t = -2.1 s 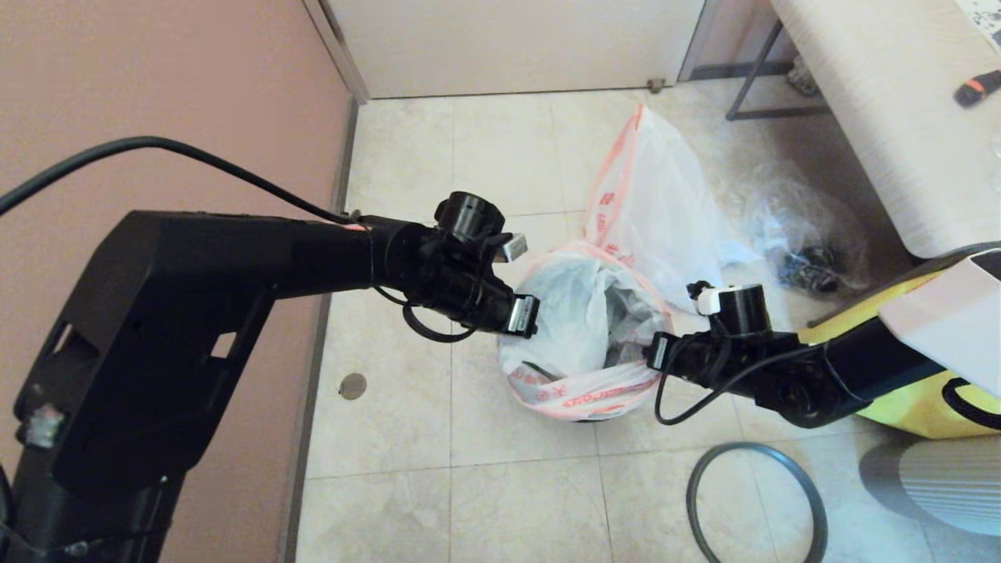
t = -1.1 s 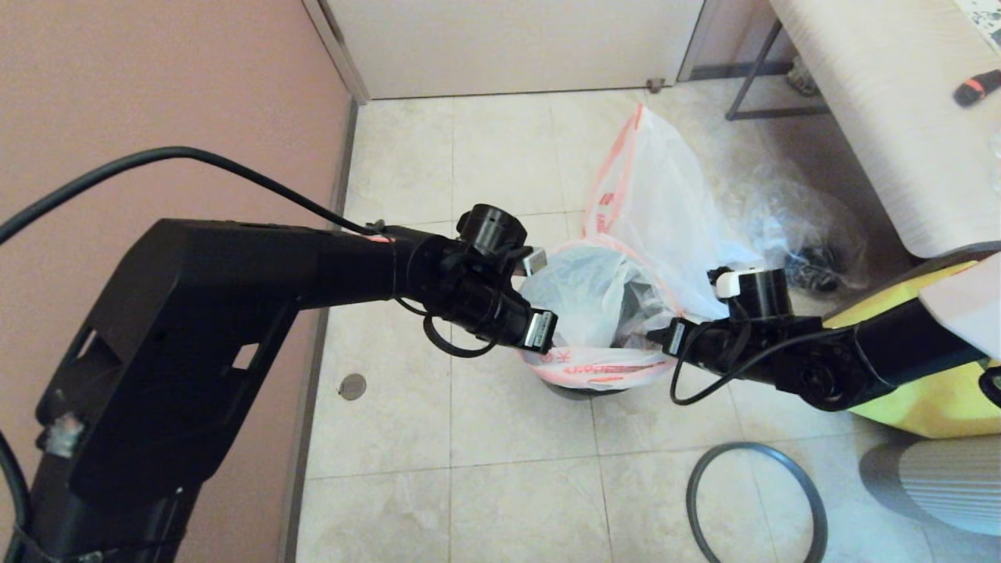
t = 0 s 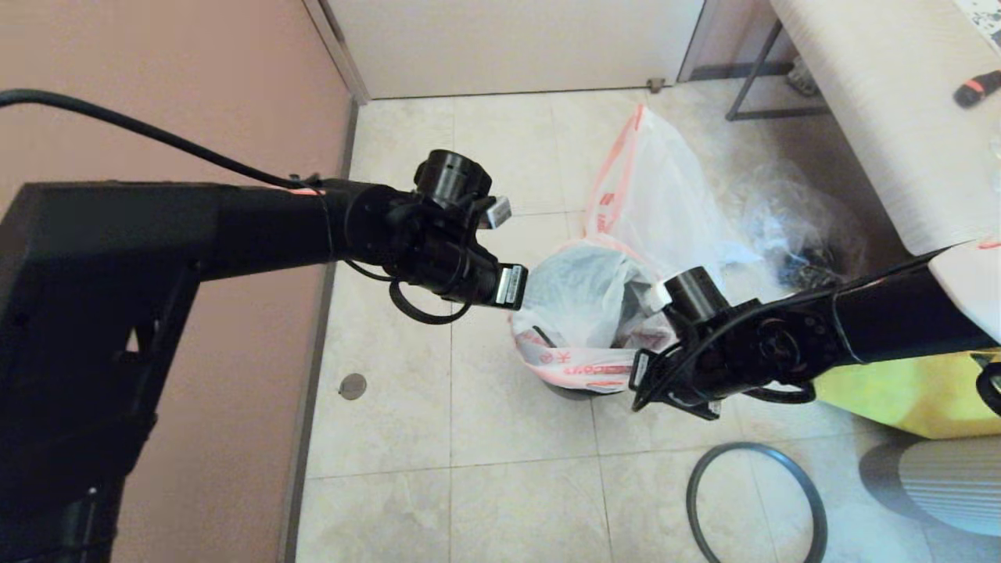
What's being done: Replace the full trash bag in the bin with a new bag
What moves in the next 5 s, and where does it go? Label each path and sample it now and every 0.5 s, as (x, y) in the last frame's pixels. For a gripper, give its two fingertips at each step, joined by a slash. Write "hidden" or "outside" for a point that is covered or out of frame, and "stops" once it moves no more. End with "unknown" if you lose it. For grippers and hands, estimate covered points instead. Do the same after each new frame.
robot's left gripper: (518, 299)/(519, 300) (498, 265)/(499, 266) (495, 259)/(496, 259) (495, 259)/(496, 259) (495, 259)/(496, 259) (496, 261)/(497, 261) (494, 258)/(495, 258) (488, 251)/(489, 252) (487, 249)/(488, 249) (480, 243)/(481, 243) (479, 241)/(481, 241)
robot's right gripper: (647, 390)/(648, 391) (623, 390)/(655, 406) (619, 375)/(651, 393) (640, 382)/(641, 383) (636, 397)/(637, 398) (632, 401)/(633, 401) (638, 410)/(640, 411) (634, 427)/(670, 440) (626, 420)/(689, 440) (631, 383)/(657, 390) (628, 314)/(630, 314)

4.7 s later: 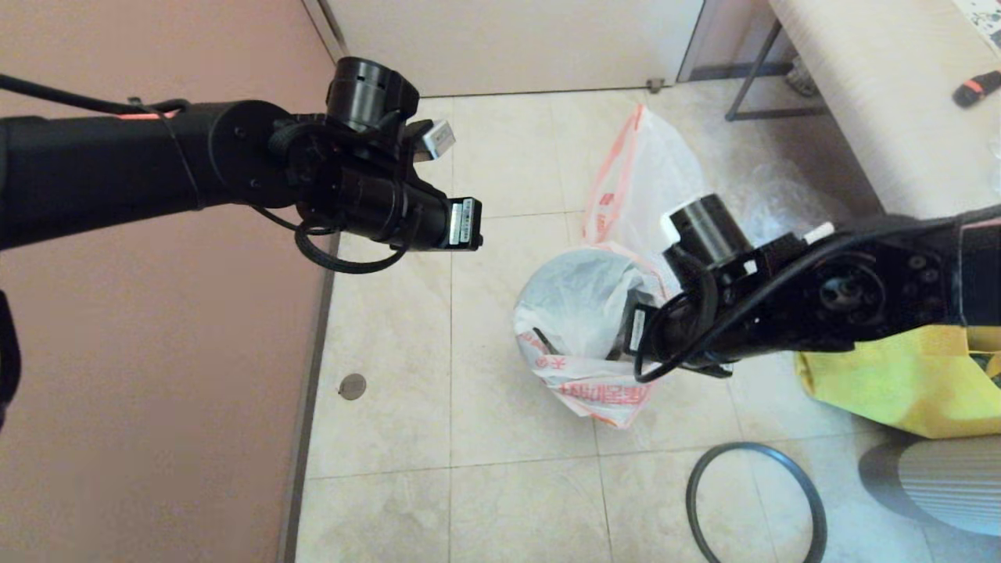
robot's right gripper: (645, 349)/(646, 349) (608, 320)/(610, 320) (582, 351)/(583, 350) (579, 348)/(580, 348) (627, 388)/(628, 388) (672, 358)/(673, 358) (668, 341)/(670, 341) (668, 328)/(669, 328) (671, 321)/(672, 321) (684, 328)/(685, 328) (683, 333)/(684, 333)

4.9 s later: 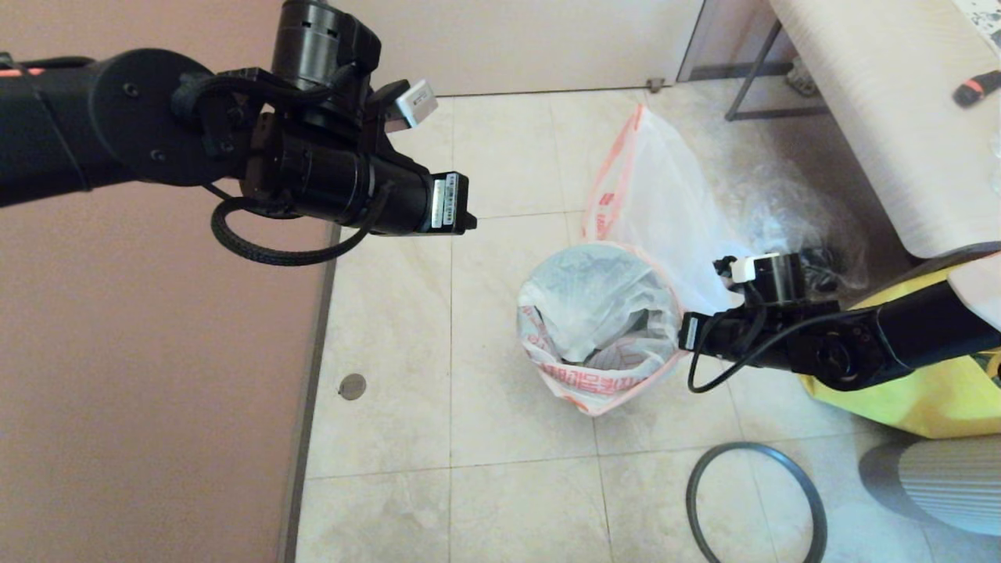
gray plastic bin ring: (757, 511) (757, 511) (757, 511) (757, 511) (757, 511) (757, 511) (757, 511) (757, 511) (755, 511) (753, 510) (760, 466)
robot's left gripper: (473, 224)/(475, 224) (473, 223)/(475, 223) (474, 223)/(475, 223) (475, 224)/(476, 224) (488, 236)/(489, 236) (494, 244)/(495, 244) (496, 247)/(497, 247) stops
robot's right gripper: (684, 333)/(685, 333) (679, 346)/(680, 346) (667, 358)/(668, 358) (705, 414)/(707, 414) (752, 429)/(753, 430) (771, 464)/(772, 464) (742, 452)/(743, 452) (705, 456)/(736, 466) (675, 459)/(718, 465) (672, 473)/(702, 472) (688, 473)/(691, 473)

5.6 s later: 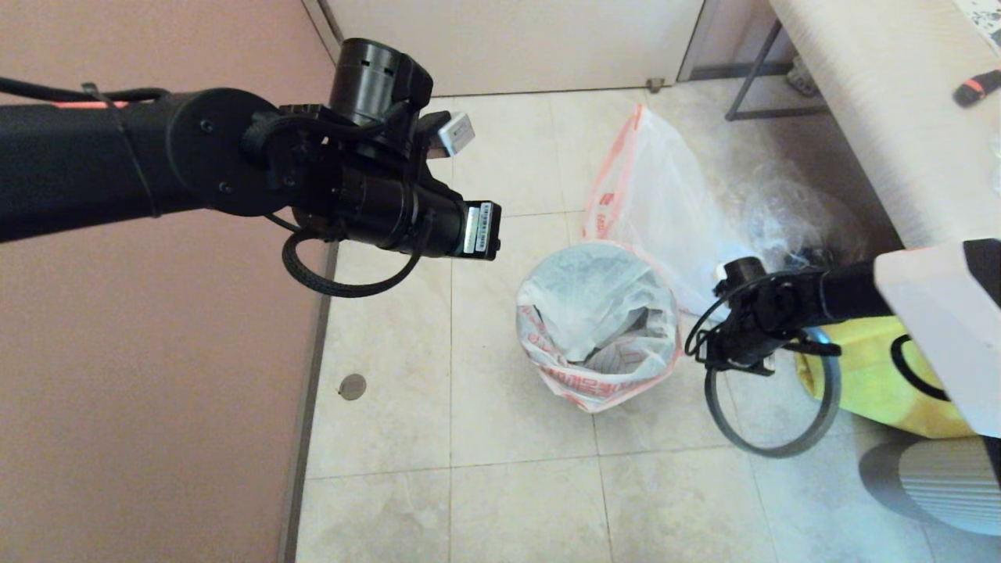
gray plastic bin ring: (773, 386) (741, 261) (694, 228) (645, 259) (611, 281) (601, 303) (605, 317) (606, 306) (606, 294) (609, 285) (604, 291)
robot's left gripper: (496, 245)/(497, 245) (472, 221)/(473, 221) (412, 181)/(414, 181) (377, 156)/(378, 155) (369, 144)/(370, 144) (363, 139)/(364, 138) (368, 140)/(370, 140) (375, 146)/(376, 145) stops
robot's right gripper: (715, 364)/(718, 365) (701, 240)/(705, 239) (643, 273)/(647, 270) (610, 319)/(613, 316) (575, 346)/(577, 342) (583, 367)/(585, 363) (577, 378)/(579, 374) (586, 370)/(587, 367) (590, 376)/(591, 373) (589, 340)/(590, 336) (589, 346)/(590, 343)

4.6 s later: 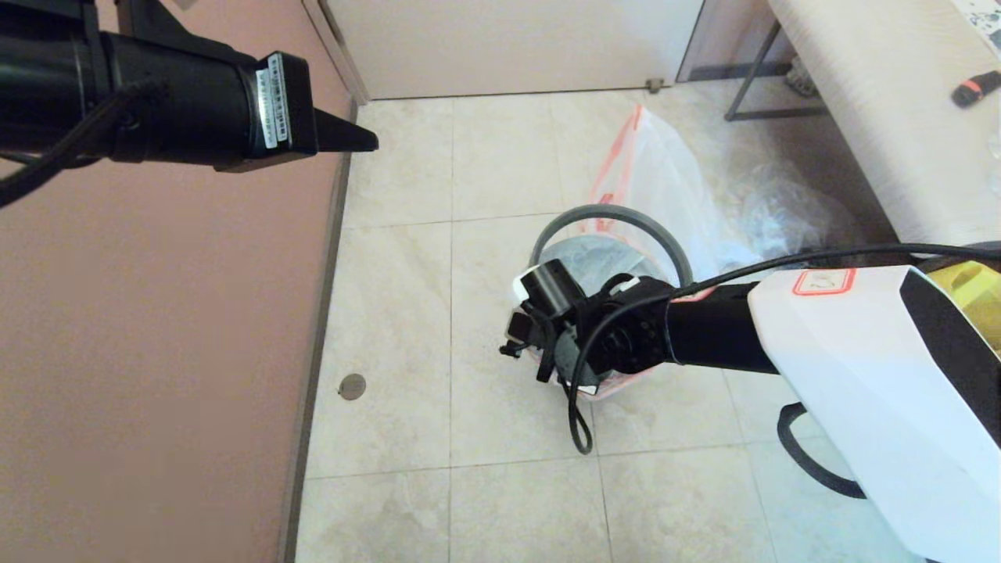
gray plastic bin ring: (612, 285) (602, 292) (592, 288) (585, 299) (590, 303) (595, 296) (596, 294) (596, 299) stops
robot's right gripper: (591, 340)/(592, 337) (589, 348)/(590, 345) (582, 346)/(583, 342) (573, 361)/(574, 357) (582, 362)/(582, 358) (588, 365)/(589, 362) (587, 356)/(588, 353) (588, 365)/(588, 361) stops

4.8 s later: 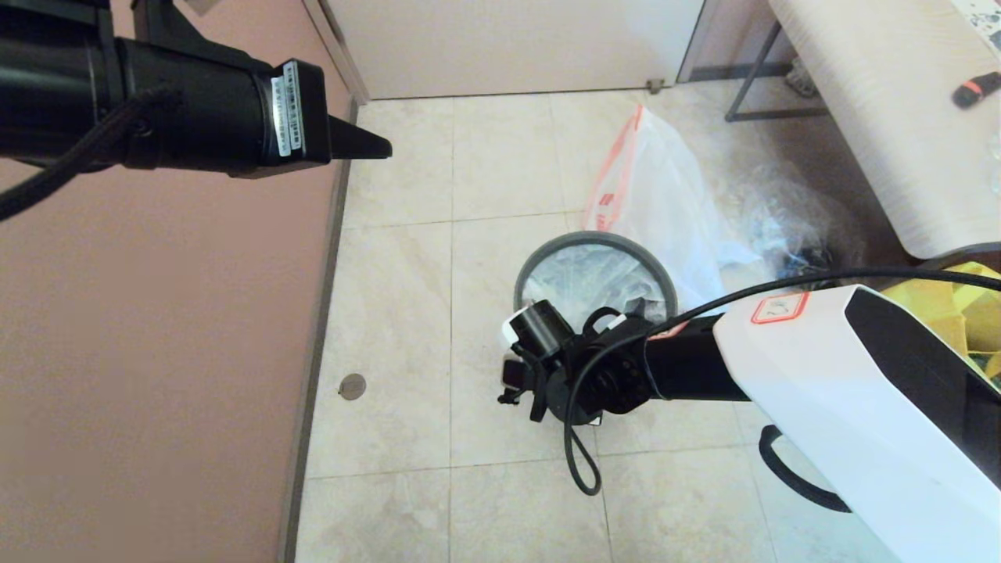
robot's left gripper: (387, 150)/(388, 150) (387, 149)/(388, 149) (388, 149)/(390, 149) (389, 150)/(391, 149) (394, 153)/(395, 152) (418, 170)/(420, 170) (494, 223)/(495, 223) (518, 263)/(519, 263) (532, 294)/(533, 294) (536, 304)/(537, 304) (535, 302)/(536, 302)
robot's right gripper: (589, 369)/(590, 365) (590, 370)/(591, 367) (587, 363)/(588, 359) (589, 368)/(590, 353) (586, 375)/(593, 327) (573, 347)/(604, 308) (605, 292)/(606, 292) (621, 276)/(622, 276) (632, 273)/(633, 274) (634, 287)/(635, 288) (635, 294)/(635, 294)

